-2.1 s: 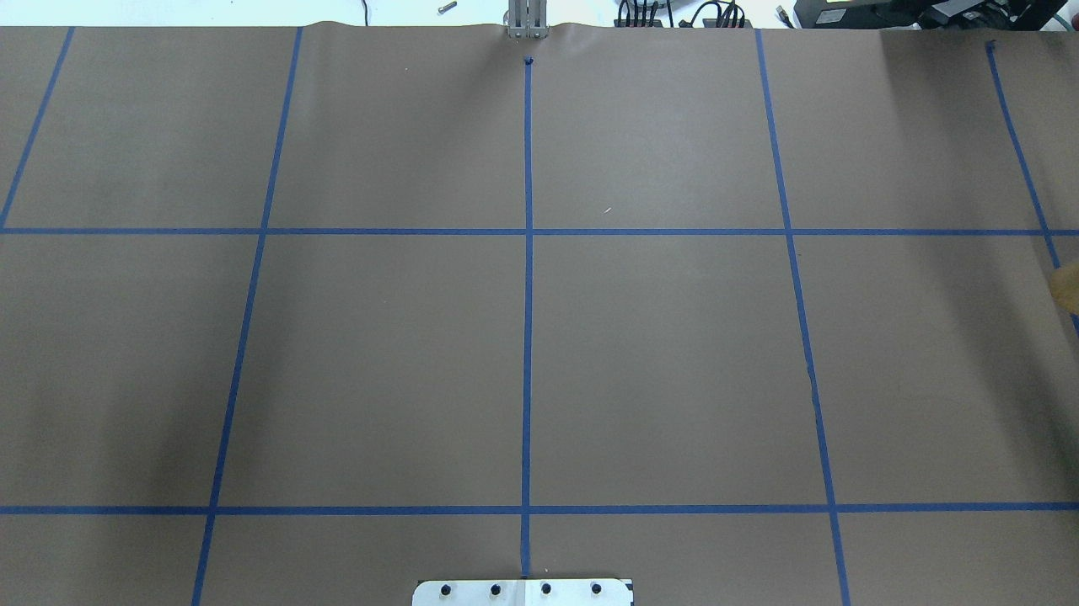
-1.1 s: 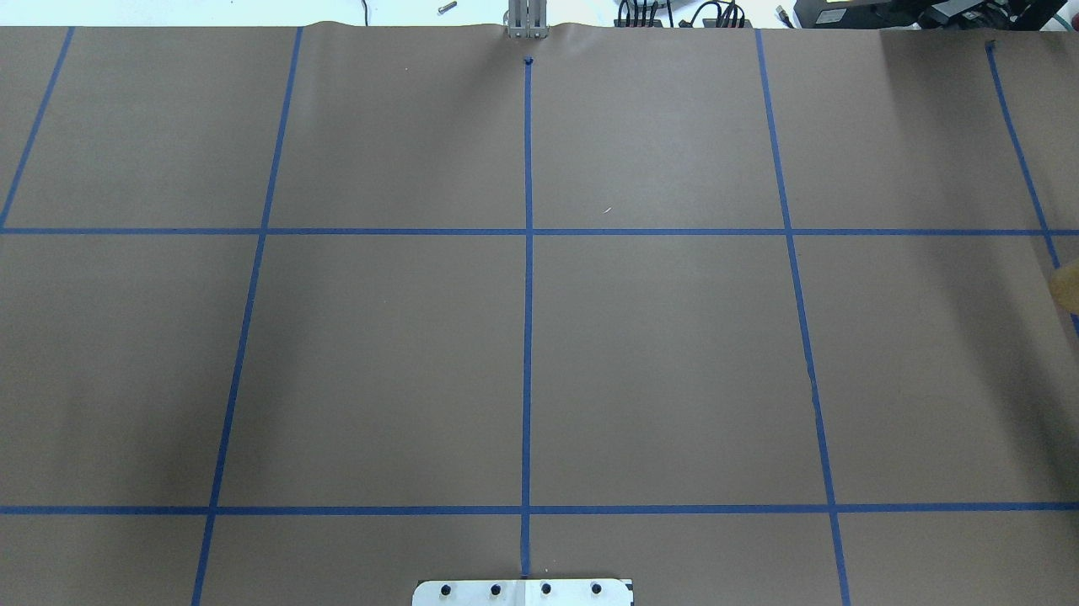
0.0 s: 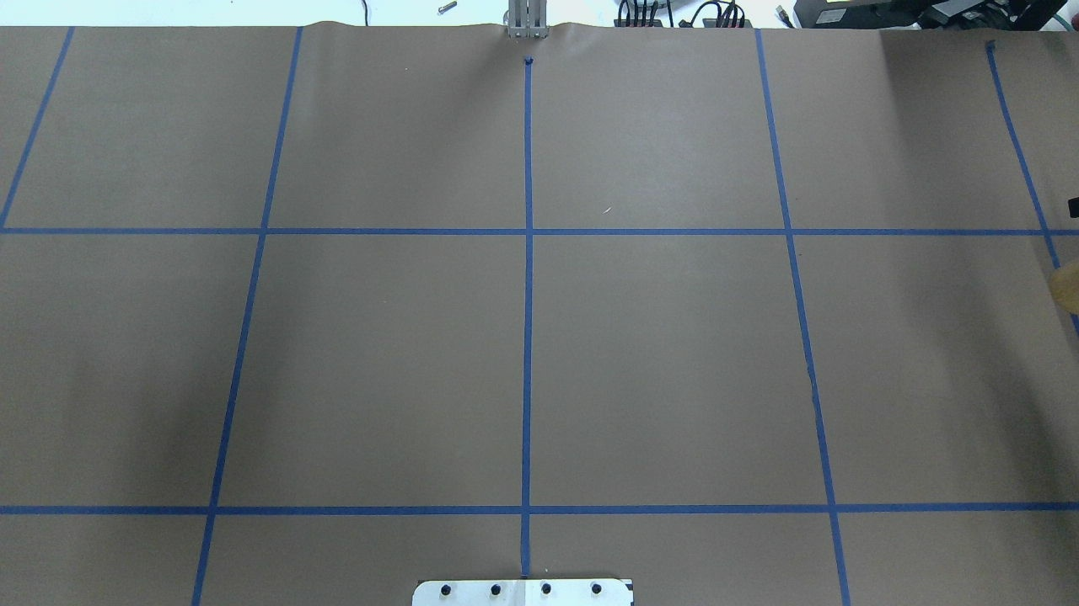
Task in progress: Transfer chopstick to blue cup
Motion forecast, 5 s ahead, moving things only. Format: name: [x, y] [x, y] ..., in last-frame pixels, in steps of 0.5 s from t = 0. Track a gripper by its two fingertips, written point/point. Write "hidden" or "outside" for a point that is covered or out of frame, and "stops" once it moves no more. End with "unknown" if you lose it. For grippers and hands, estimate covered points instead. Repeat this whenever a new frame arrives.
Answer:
blue cup: hidden hidden hidden hidden hidden hidden hidden hidden hidden [133, 125] [378, 188]
left gripper: outside outside outside outside outside outside outside outside outside [89, 106]/[78, 113] [349, 174]/[337, 181]

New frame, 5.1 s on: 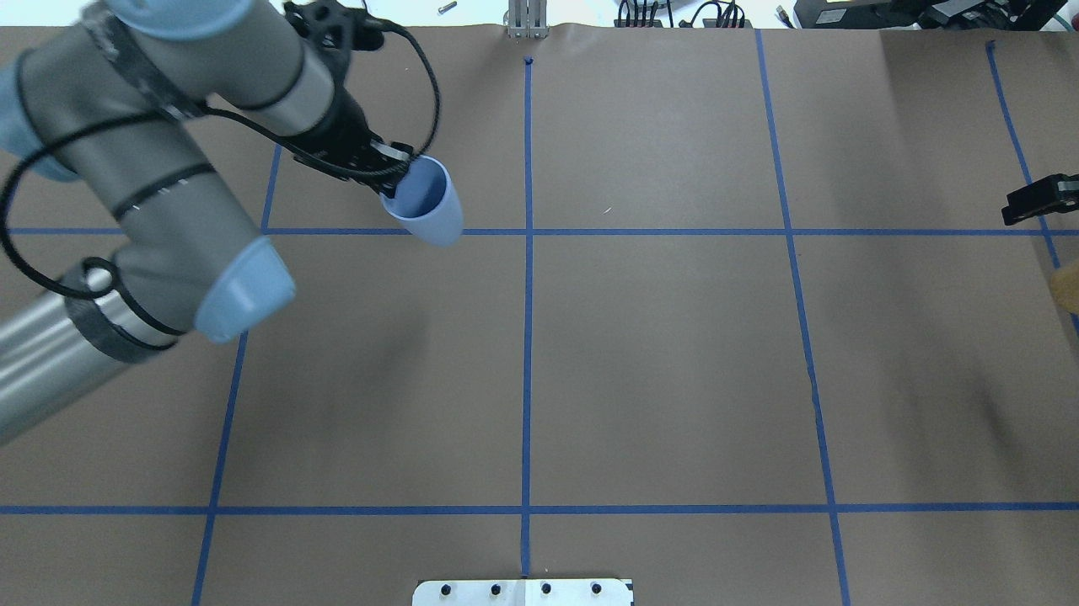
blue cup: [425, 200] [474, 260] [523, 320] [533, 332] stops
left gripper: [398, 187]/[386, 194] [453, 252]/[441, 257] [508, 317]/[495, 321] [529, 297]/[461, 294] [370, 196]/[295, 184] [177, 126]/[108, 104] outside outside outside outside outside

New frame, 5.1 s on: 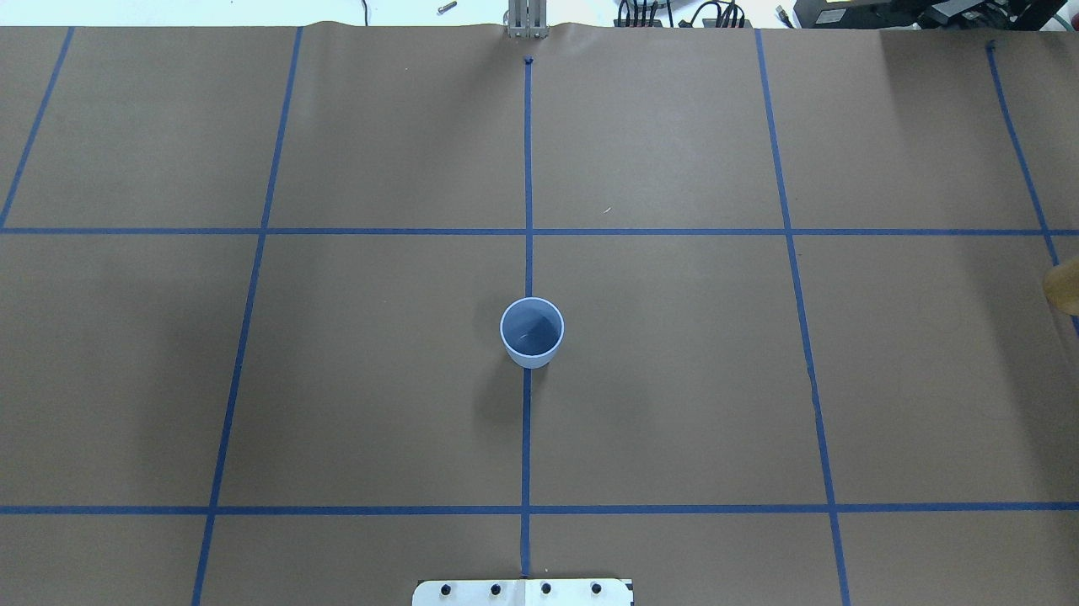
pink chopstick: hidden hidden hidden [987, 162] [811, 172] [679, 235] [614, 273] [572, 299] [560, 305] stops
right gripper: outside outside outside [1044, 77]/[1057, 86] [867, 94]/[879, 102] [725, 166]/[737, 174] [651, 213]/[663, 221] [600, 248]/[612, 256] [583, 263]/[597, 273] [596, 190]/[669, 222] [733, 100]/[816, 124]

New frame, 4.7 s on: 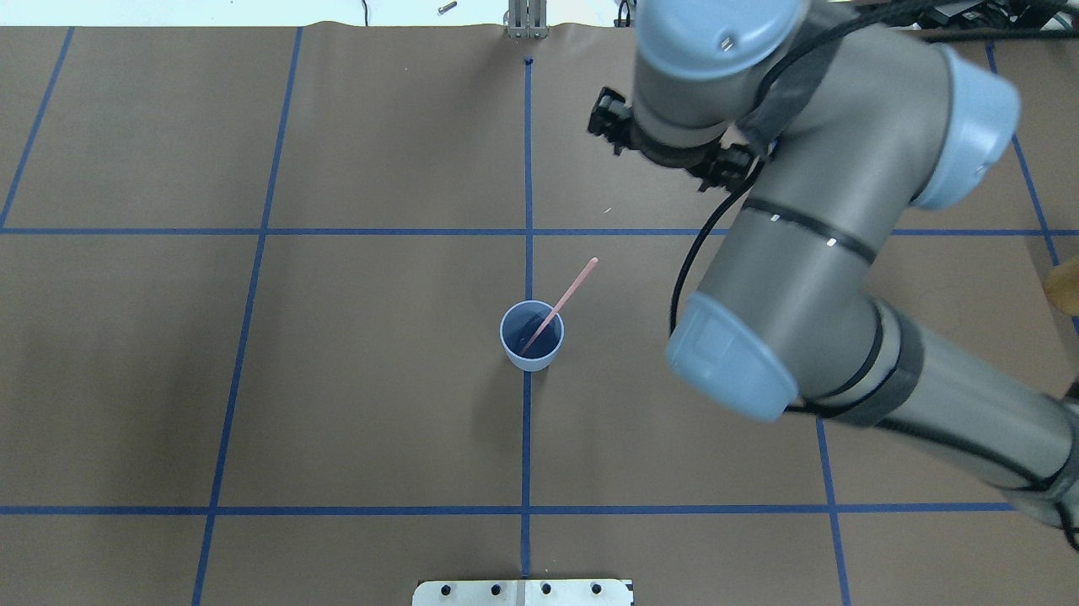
right gripper: [617, 151]/[701, 187] [795, 72]/[878, 90] outside outside outside outside outside outside outside outside outside

